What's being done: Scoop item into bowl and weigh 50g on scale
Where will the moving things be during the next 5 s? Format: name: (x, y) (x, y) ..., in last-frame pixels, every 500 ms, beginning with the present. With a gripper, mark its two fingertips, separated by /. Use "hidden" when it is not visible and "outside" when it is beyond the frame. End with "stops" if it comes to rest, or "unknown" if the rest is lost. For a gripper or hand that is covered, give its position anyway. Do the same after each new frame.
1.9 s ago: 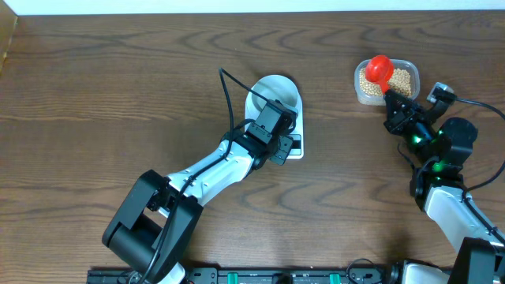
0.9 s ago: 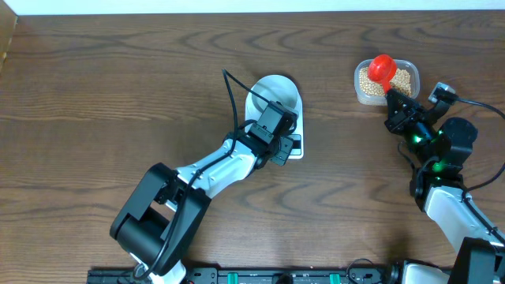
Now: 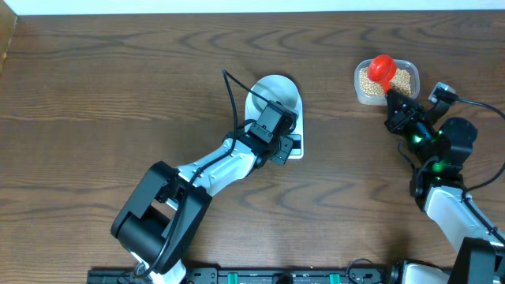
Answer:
red plastic scoop: (383, 72) (383, 72) (384, 72) (389, 71) (390, 71) (390, 71) (389, 71) (388, 71) (390, 70) (393, 68) (389, 66)
robot's left gripper: (280, 142)/(281, 143) (278, 148)/(279, 148) (278, 143)/(279, 143) (279, 142)/(280, 143) (280, 142)/(281, 142) (280, 142)/(281, 143) (280, 141)/(281, 142) (276, 146)/(277, 147) (241, 140)/(256, 146) (227, 132)/(261, 148) (218, 137)/(244, 162)
robot's right gripper: (390, 92)/(390, 92) (389, 92)/(389, 92) (391, 92)/(391, 92) (395, 91)/(395, 91) (395, 91)/(395, 91) (395, 91)/(395, 91) (394, 91)/(394, 91) (394, 91)/(394, 91) (396, 90)/(396, 90) (398, 88)/(398, 88) (399, 86)/(399, 86)

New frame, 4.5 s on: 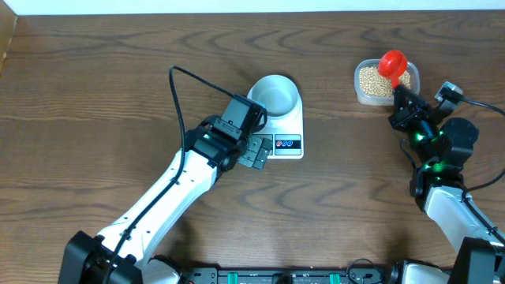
robot's left gripper: (227, 132)/(261, 148) (218, 137)/(244, 162) (223, 132)/(246, 161) (224, 131)/(247, 160) (220, 135)/(241, 166) (222, 130)/(241, 163) (221, 130)/(240, 162) (217, 129)/(238, 161) stops

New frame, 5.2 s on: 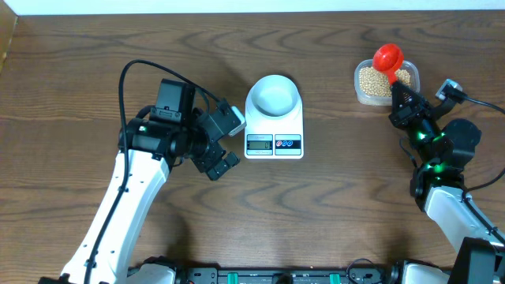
red plastic scoop: (388, 62) (386, 62) (384, 62) (383, 62) (383, 62) (383, 62) (383, 62) (383, 62) (383, 62) (381, 63) (378, 61)
robot's left gripper: (215, 128)/(236, 160) (212, 126)/(236, 158) (212, 126)/(236, 158) (212, 129)/(236, 162) (203, 134)/(224, 167) (199, 131)/(219, 166) (200, 132)/(220, 166) (200, 130)/(221, 165) stops
robot's right gripper: (395, 84)/(395, 84) (390, 84)/(390, 84) (390, 84)/(390, 84) (390, 84)/(390, 84) (390, 84)/(390, 84) (390, 84)/(390, 84) (390, 84)/(390, 84) (390, 84)/(390, 84) (390, 84)/(390, 84) (388, 85)/(388, 85) (382, 87)/(382, 87)

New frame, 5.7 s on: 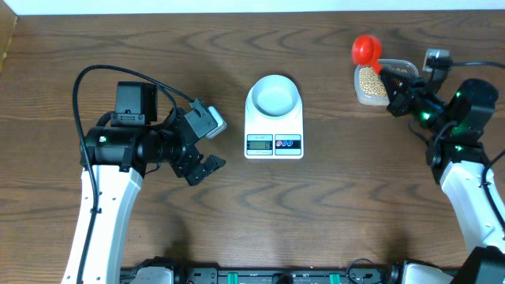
red plastic scoop: (368, 53) (372, 51) (372, 66) (391, 75) hidden hidden hidden hidden (397, 78) stops
robot's right gripper: (382, 71)/(382, 71) (386, 68)/(386, 68) (380, 87)/(380, 87) (405, 90)/(405, 90) (408, 89)/(408, 89) (406, 87)/(406, 87) (401, 88)/(401, 88) (401, 90)/(401, 90) (395, 91)/(395, 91) stops

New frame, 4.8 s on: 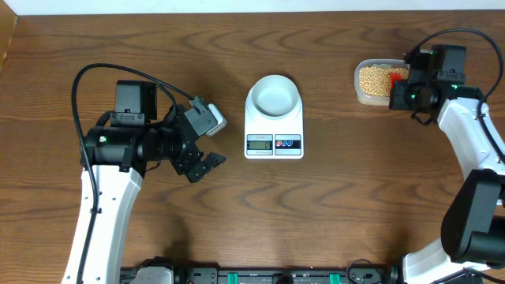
robot's right gripper: (396, 93)/(396, 93) (392, 93)/(392, 93) (403, 94)/(403, 94) (399, 97)/(399, 97) (399, 97)/(399, 97) (400, 97)/(400, 97) (400, 96)/(400, 96) (399, 96)/(399, 96) (409, 94)/(409, 94) (402, 95)/(402, 95) (393, 99)/(393, 99)

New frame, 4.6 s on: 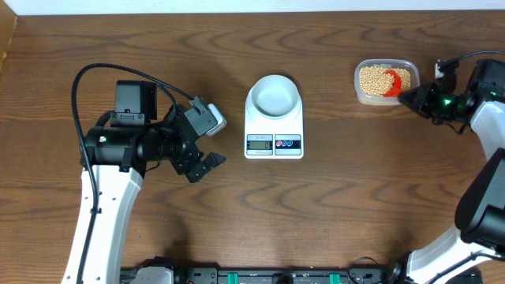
red plastic scoop: (390, 83) (388, 83) (392, 83) (401, 81) (400, 78) (394, 74) (367, 66) (322, 65) (296, 71) (287, 74) (287, 76)
robot's right gripper: (400, 97)/(400, 97) (393, 99)/(393, 99) (402, 101)/(402, 101) (413, 98)/(413, 98) (412, 96)/(412, 96) (411, 93)/(411, 93) (382, 84)/(382, 84) (338, 82)/(338, 82) (313, 87)/(313, 87) (309, 89)/(309, 89) (307, 93)/(307, 93)

